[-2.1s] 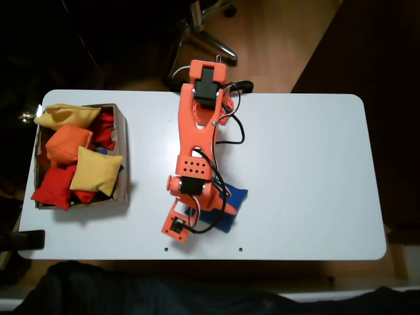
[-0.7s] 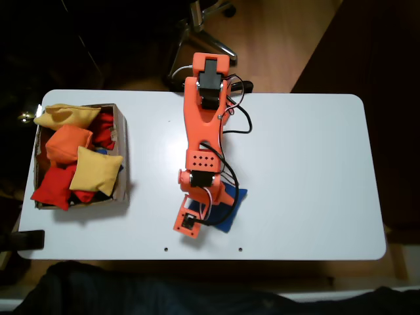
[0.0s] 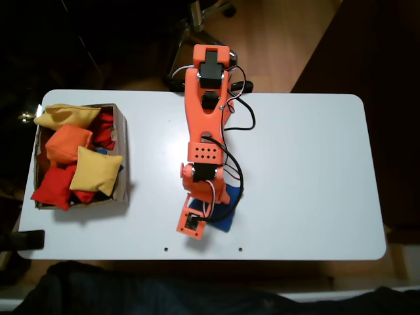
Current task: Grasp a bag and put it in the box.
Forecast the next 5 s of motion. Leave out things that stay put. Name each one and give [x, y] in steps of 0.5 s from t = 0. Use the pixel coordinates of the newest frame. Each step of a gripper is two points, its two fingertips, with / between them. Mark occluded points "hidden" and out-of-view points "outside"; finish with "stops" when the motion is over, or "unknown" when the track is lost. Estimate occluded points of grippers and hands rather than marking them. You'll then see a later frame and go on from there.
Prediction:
blue bean bag: [215, 203] [215, 203] [215, 203] [215, 203] [214, 204] [209, 204] [201, 203] [199, 206] [196, 206] [185, 202] [165, 194]
gripper: [201, 194]/[223, 203] [200, 195]/[227, 207] [199, 195]/[233, 211] [203, 197]/[237, 212] [203, 200]/[228, 208] [203, 202]/[214, 205] [198, 202]/[205, 205] [196, 205]/[200, 208] [194, 202]/[197, 206] [185, 199]/[187, 204] [167, 191]/[168, 196]

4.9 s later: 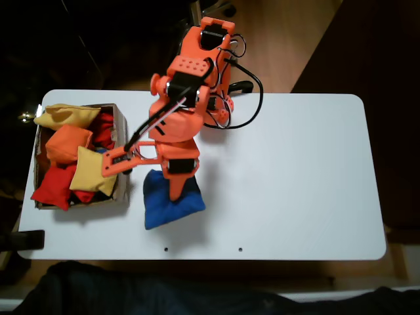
blue bean bag: [171, 198] [138, 180] [96, 162] [70, 148] [56, 136] [54, 125] [57, 129] [59, 132] stops
gripper: [172, 194]/[173, 199] [141, 178]/[140, 182] [99, 164]/[95, 167] [75, 150]/[69, 153] [56, 135]/[49, 137] [54, 122]/[47, 125] [51, 122]/[40, 125] [52, 125]/[26, 136] [61, 129]/[23, 145] [58, 127]/[5, 138] [82, 144]/[26, 145]

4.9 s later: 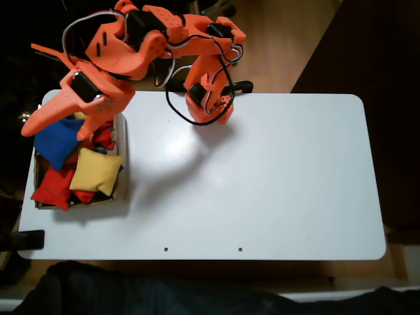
gripper: [78, 139]/[22, 143] [107, 166]/[67, 165] [143, 183]/[133, 184] [173, 183]/[173, 183] [193, 185]/[193, 185] [202, 180]/[202, 180] [205, 172]/[205, 172] [208, 165]/[208, 165] [208, 159]/[208, 159] stops

